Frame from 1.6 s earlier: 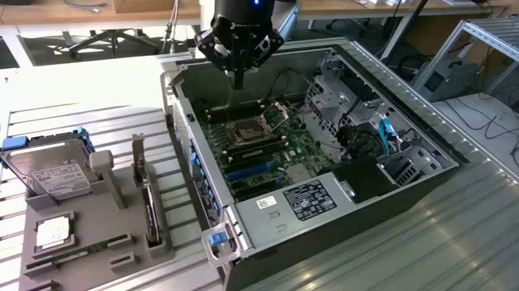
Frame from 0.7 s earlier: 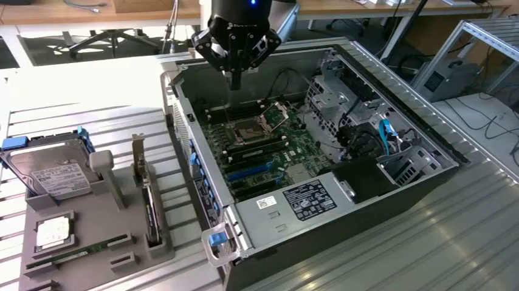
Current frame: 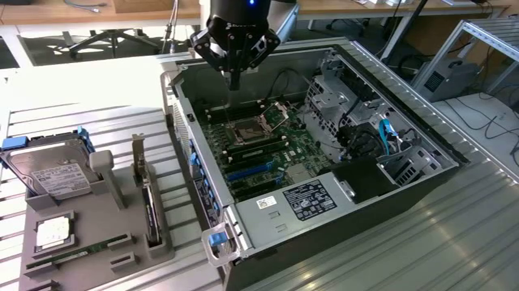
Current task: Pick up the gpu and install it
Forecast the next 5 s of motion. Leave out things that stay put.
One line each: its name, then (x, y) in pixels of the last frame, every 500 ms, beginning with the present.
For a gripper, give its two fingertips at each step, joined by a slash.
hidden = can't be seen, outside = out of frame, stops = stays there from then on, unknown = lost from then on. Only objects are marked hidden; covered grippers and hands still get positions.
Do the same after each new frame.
gripper: (233, 85)/(233, 85) (232, 86)/(232, 86) (231, 86)/(231, 86) (230, 86)/(230, 86) (229, 86)/(229, 86) (229, 86)/(228, 86) (227, 86)/(227, 86) (226, 87)/(225, 87) stops

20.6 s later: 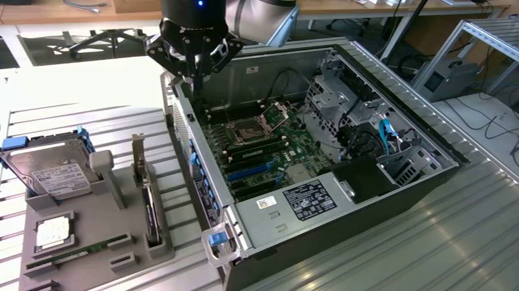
gripper: (198, 91)/(198, 91) (197, 91)/(197, 91) (196, 91)/(196, 91) (195, 92)/(195, 92) (194, 92)/(194, 92) (193, 92)/(192, 92) (192, 92)/(192, 92) (191, 92)/(190, 92) stops

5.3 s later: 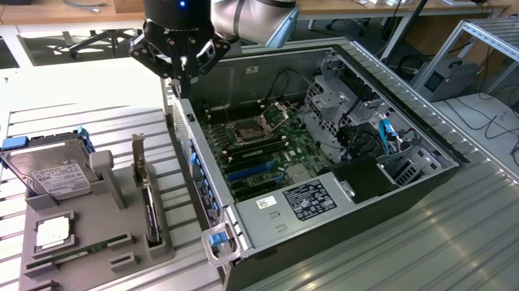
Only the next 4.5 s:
gripper: (186, 93)/(186, 93) (185, 93)/(185, 93) (184, 93)/(183, 93) (182, 94)/(182, 94) (181, 94)/(181, 94) (180, 94)/(179, 94) (178, 94)/(178, 94) stops

